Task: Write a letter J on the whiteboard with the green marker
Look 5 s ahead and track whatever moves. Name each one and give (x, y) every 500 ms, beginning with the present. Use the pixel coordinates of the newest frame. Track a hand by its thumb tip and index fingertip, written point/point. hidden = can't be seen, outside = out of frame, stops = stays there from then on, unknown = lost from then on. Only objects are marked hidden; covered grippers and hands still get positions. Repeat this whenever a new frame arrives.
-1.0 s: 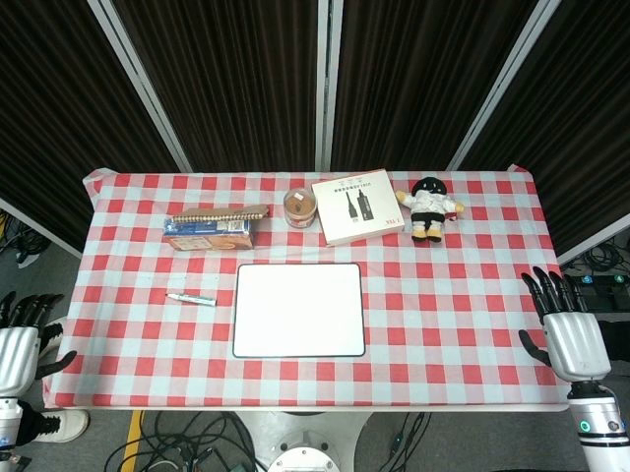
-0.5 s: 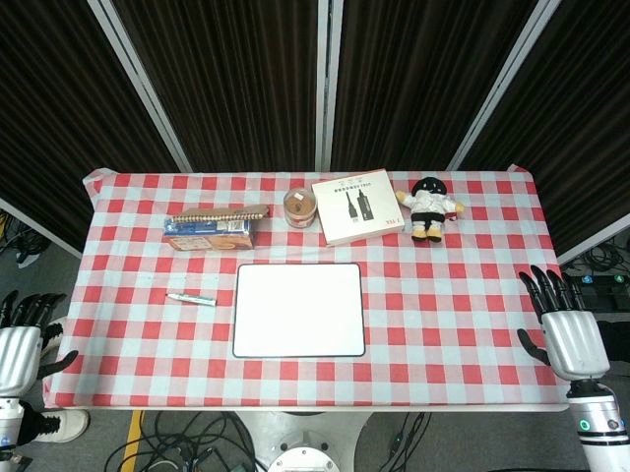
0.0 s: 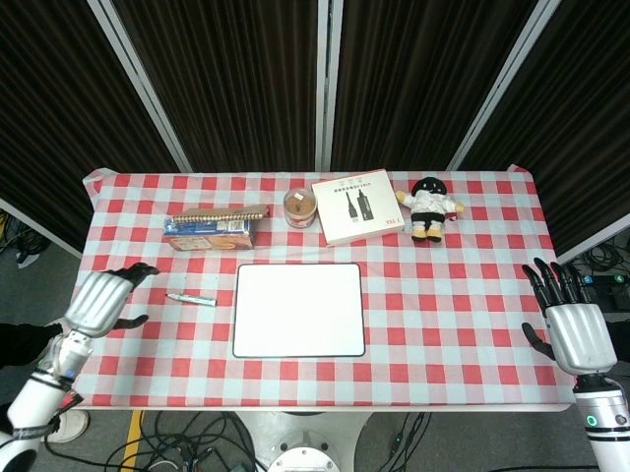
green marker: (192, 299) (192, 299) (192, 299) (192, 299) (192, 298) (203, 296) (243, 301) (270, 304) (275, 304) (293, 306) (296, 304)
left robot hand: (148, 317)/(159, 271) (185, 311)/(201, 277) (199, 307)/(216, 280) (197, 305)/(212, 284) (197, 304)/(209, 288) (207, 303)/(215, 284) (248, 305)/(248, 291) (277, 308)/(276, 296) (283, 308)/(284, 297) (300, 310)/(302, 298) (303, 308)/(304, 296)
right robot hand: (524, 324)/(524, 265) (528, 324)/(529, 265) (533, 324)/(535, 266) (537, 325)/(539, 267) (538, 326)/(540, 268) (538, 327)/(541, 269) (539, 329)/(542, 271) (540, 329)/(543, 271) (542, 330)/(546, 271) (552, 332)/(557, 272) (554, 332)/(562, 272)

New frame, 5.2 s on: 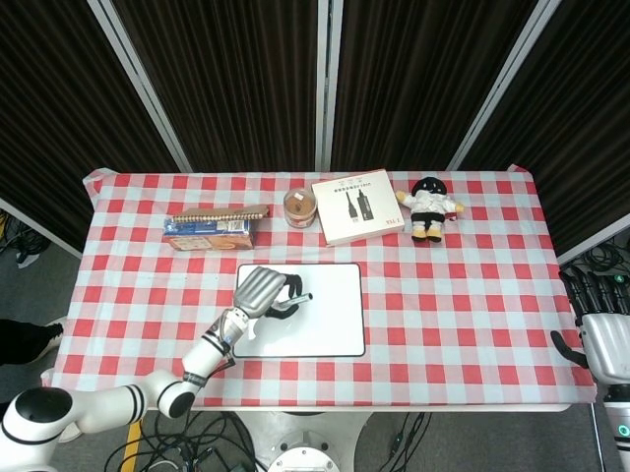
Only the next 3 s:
green marker: (291, 302) (292, 306) (290, 317) (283, 309) (267, 295) (223, 278) (217, 269)
left robot hand: (297, 306)/(298, 294) (299, 310)/(300, 298) (296, 320)/(297, 309) (289, 313)/(290, 301) (273, 299)/(274, 287) (222, 284)/(229, 265) (195, 281)/(205, 235)

